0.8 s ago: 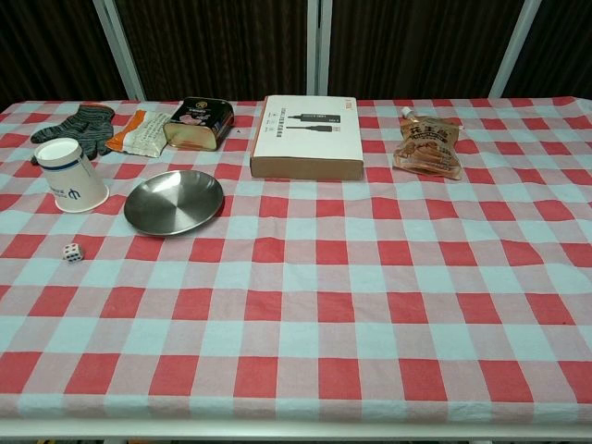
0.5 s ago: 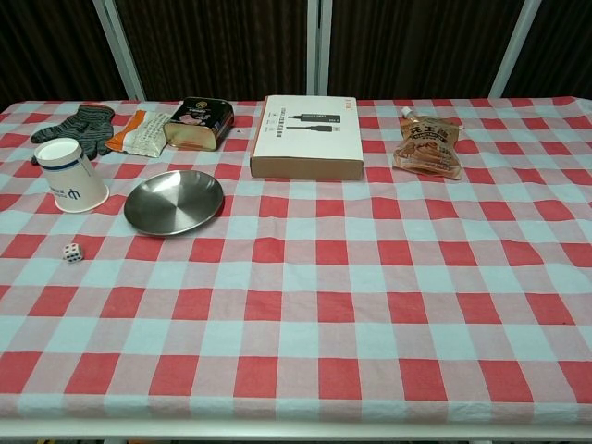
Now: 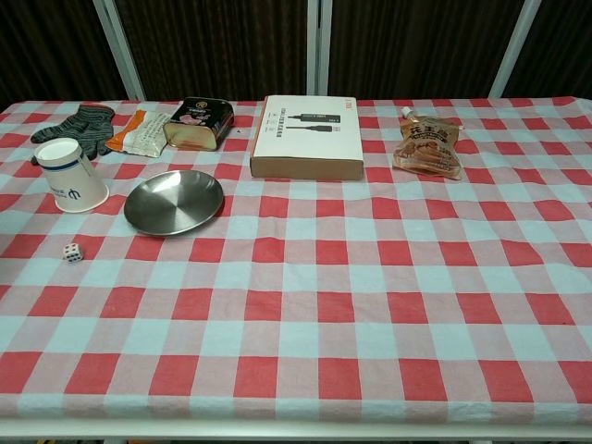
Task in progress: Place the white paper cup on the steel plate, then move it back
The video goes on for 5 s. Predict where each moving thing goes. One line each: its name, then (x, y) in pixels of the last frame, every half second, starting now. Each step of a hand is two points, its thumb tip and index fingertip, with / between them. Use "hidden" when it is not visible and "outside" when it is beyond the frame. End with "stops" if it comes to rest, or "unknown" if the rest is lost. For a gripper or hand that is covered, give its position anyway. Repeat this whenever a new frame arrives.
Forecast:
small white die: (73, 253) (73, 253) (73, 253) (74, 251) (89, 233) (135, 203) (187, 193) (205, 193) stops
white paper cup: (71, 176) (71, 176) (71, 176) (71, 176) (71, 176) (71, 176) (71, 176) (71, 176) (71, 176) (72, 175) (85, 164)
five-fingered robot hand: outside (41, 238)/(59, 194) (64, 255)/(76, 223) (73, 262)/(79, 239) (87, 244)/(91, 224) (132, 214)/(135, 194) (149, 193)/(162, 158) (78, 171)/(85, 131) (50, 175)/(51, 131) (75, 184)/(78, 140) (86, 165)/(86, 126)

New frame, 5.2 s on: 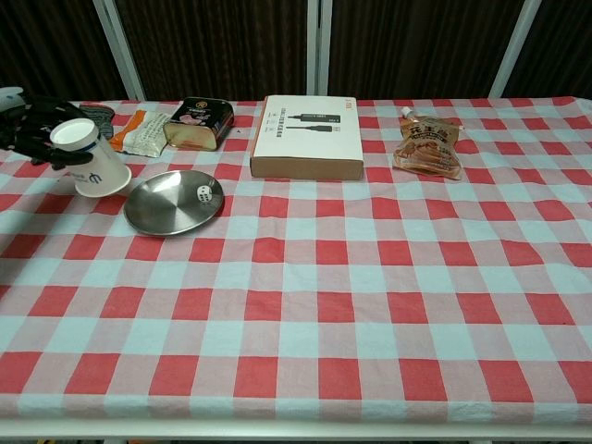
white paper cup: (91, 159) (176, 154) (191, 169) (177, 178) (164, 188) (170, 188) (168, 186) (179, 188) (152, 179) (172, 182) (175, 188)
round steel plate: (174, 203) (174, 203) (174, 203) (174, 203) (173, 205) (168, 205) (171, 206) (176, 208) (160, 201) (171, 205) (168, 203)
five-fingered robot hand: (91, 157)/(89, 120) (178, 157)/(182, 113) (195, 172)/(201, 130) (180, 180)/(185, 140) (167, 189)/(171, 149) (175, 191)/(180, 150) (171, 187)/(174, 148) (182, 191)/(187, 150) (155, 182)/(158, 142) (177, 185)/(182, 145) (179, 191)/(183, 151)

